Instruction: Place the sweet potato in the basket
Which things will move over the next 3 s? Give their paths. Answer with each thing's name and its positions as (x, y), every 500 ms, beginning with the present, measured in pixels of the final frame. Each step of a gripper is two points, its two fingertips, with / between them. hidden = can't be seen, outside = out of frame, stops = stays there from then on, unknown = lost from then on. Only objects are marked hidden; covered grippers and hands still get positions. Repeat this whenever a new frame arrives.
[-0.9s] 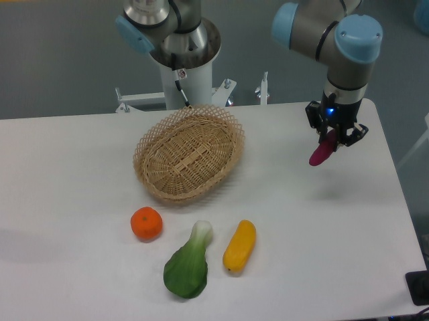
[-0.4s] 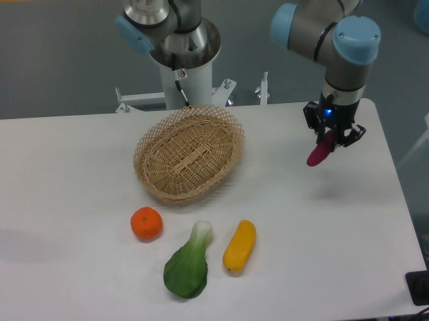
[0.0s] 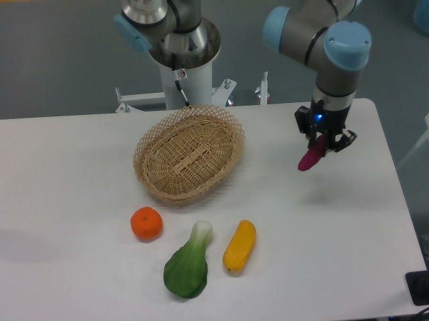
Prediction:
purple sweet potato: (313, 154) (276, 166) (215, 155) (186, 151) (182, 152) stops
gripper: (321, 149)/(318, 148) (282, 162)/(279, 160) (216, 155)/(214, 153) (185, 146)/(182, 142) (188, 156)/(171, 130) (213, 162)/(192, 138) (284, 160)/(255, 139)

